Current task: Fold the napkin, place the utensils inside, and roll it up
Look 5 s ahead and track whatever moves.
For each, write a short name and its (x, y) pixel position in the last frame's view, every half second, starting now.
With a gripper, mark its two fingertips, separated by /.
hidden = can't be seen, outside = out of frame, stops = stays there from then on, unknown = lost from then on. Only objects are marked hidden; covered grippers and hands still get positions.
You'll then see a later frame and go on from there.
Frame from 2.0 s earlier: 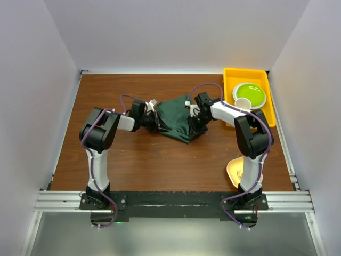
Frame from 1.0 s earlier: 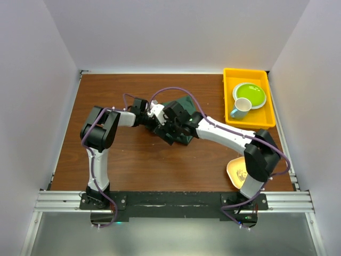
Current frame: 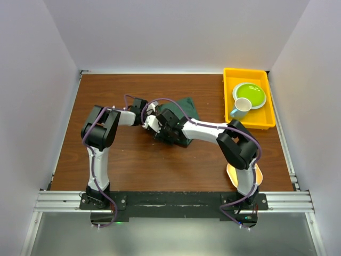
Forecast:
robot's left gripper: (169, 133)/(169, 133) (169, 133)/(169, 133) (169, 133)/(169, 133) (169, 133)/(169, 133) (169, 133)/(169, 133) (169, 133)/(169, 133) (167, 131)/(167, 131) (143, 105)/(145, 103) (150, 131)/(155, 126) (152, 145)/(160, 133) (159, 146)/(163, 138)
robot's right gripper: (167, 141)/(171, 131) (168, 138)/(173, 128) (166, 142)/(168, 133) (168, 144)/(171, 136) (168, 143)/(171, 134) (168, 140)/(171, 133) (168, 137)/(169, 134) (166, 137)/(168, 135) (165, 139)/(166, 139) (166, 141)/(167, 141) (166, 142)/(167, 142)

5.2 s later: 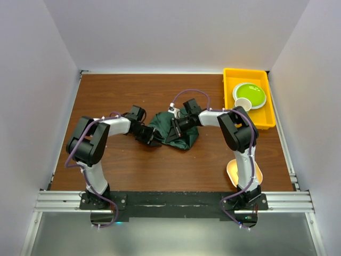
dark green cloth napkin: (175, 129) (175, 129) (174, 130) (173, 131) (173, 131) (175, 132) (178, 136) (180, 139) (178, 135) (164, 137) (168, 139)
robot's left gripper: (161, 144)/(163, 139) (163, 141)/(163, 141) (162, 142)/(162, 141) (161, 142)/(161, 142) (161, 142)/(161, 142) (155, 137)/(157, 133) (143, 123)/(146, 118) (157, 125)/(157, 124) (162, 130)/(162, 130) (152, 127)/(152, 127) (158, 129)/(158, 129)
robot's right gripper: (166, 142)/(167, 142) (166, 142)/(169, 141) (162, 145)/(170, 136) (163, 145)/(168, 135) (164, 146)/(166, 141) (163, 144)/(164, 142) (166, 146)/(167, 145) (169, 148)/(169, 149) (164, 142)/(165, 143) (154, 148)/(155, 148) (159, 150)/(159, 150)

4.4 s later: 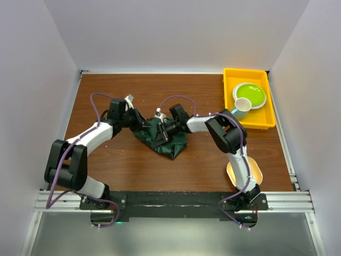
dark green cloth napkin: (164, 137) (167, 138) (170, 139) stops
robot's left gripper: (151, 126)/(151, 126) (158, 129)/(158, 129) (159, 128)/(159, 128) (158, 129)/(158, 129) (153, 123)/(156, 122) (158, 130)/(158, 130) (146, 132)/(146, 132) (152, 124)/(152, 124) (159, 140)/(159, 140) stops
robot's right gripper: (153, 147)/(154, 148) (159, 150)/(159, 150) (159, 150)/(160, 149) (162, 150)/(163, 150) (162, 148)/(163, 148) (161, 148)/(162, 148) (161, 148)/(162, 148) (161, 148)/(162, 148) (161, 148)/(162, 148) (161, 145)/(166, 145) (169, 144)/(175, 141)

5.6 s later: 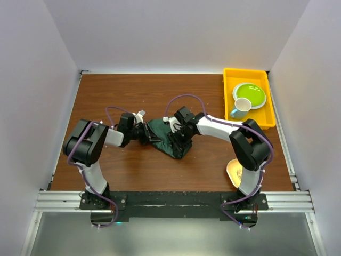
dark green cloth napkin: (170, 137) (167, 134) (167, 136) (165, 139) (166, 140) (164, 139) (160, 143) (160, 144) stops
robot's left gripper: (160, 140)/(160, 140) (160, 140)/(160, 140) (160, 141)/(160, 141) (159, 143)/(159, 143) (158, 144)/(158, 144) (156, 144)/(156, 144) (141, 126)/(144, 125) (138, 146)/(147, 139) (146, 155)/(151, 148) (150, 151)/(151, 150) (151, 152)/(151, 151)
robot's right gripper: (174, 155)/(178, 153) (170, 157)/(180, 148) (160, 158)/(167, 143) (156, 154)/(161, 143) (155, 152)/(161, 141) (156, 151)/(158, 148) (153, 151)/(154, 150) (153, 153)/(154, 153) (153, 153)/(153, 153) (153, 153)/(154, 153) (151, 151)/(157, 150)

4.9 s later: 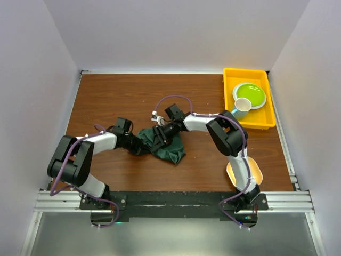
dark green cloth napkin: (163, 145) (163, 145) (161, 145) (160, 145) (159, 145) (159, 144) (161, 142) (163, 140) (165, 138) stops
robot's left gripper: (151, 151)/(151, 151) (150, 152)/(150, 151) (150, 151)/(150, 150) (149, 152)/(149, 151) (149, 152)/(150, 152) (141, 149)/(145, 144) (130, 132)/(134, 129) (151, 133)/(152, 133) (155, 136)/(155, 136) stops
robot's right gripper: (152, 152)/(155, 152) (153, 145)/(164, 139) (154, 160)/(161, 145) (152, 158)/(157, 145) (152, 156)/(155, 150) (153, 152)/(153, 151) (151, 147)/(152, 146) (154, 145)/(155, 145) (157, 144)/(157, 144) (159, 142)/(165, 143) (170, 151)/(180, 146)

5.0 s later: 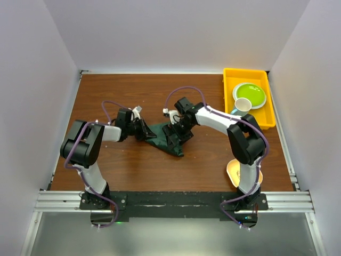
dark green cloth napkin: (167, 138) (167, 139) (165, 142) (162, 145) (162, 145) (165, 142) (168, 145) (170, 147) stops
robot's left gripper: (156, 136)/(156, 136) (156, 136)/(156, 136) (156, 138)/(156, 138) (156, 140)/(156, 140) (156, 140)/(156, 140) (139, 122)/(142, 119) (154, 132)/(155, 132) (161, 135)/(161, 135) (161, 139)/(161, 139) stops
robot's right gripper: (169, 151)/(179, 145) (175, 153)/(184, 145) (158, 147)/(169, 135) (156, 152)/(163, 142) (154, 150)/(158, 145) (160, 143)/(160, 143) (161, 149)/(161, 149) (163, 149)/(163, 149) (164, 147)/(168, 147) (179, 152)/(185, 150) (183, 158)/(191, 153)

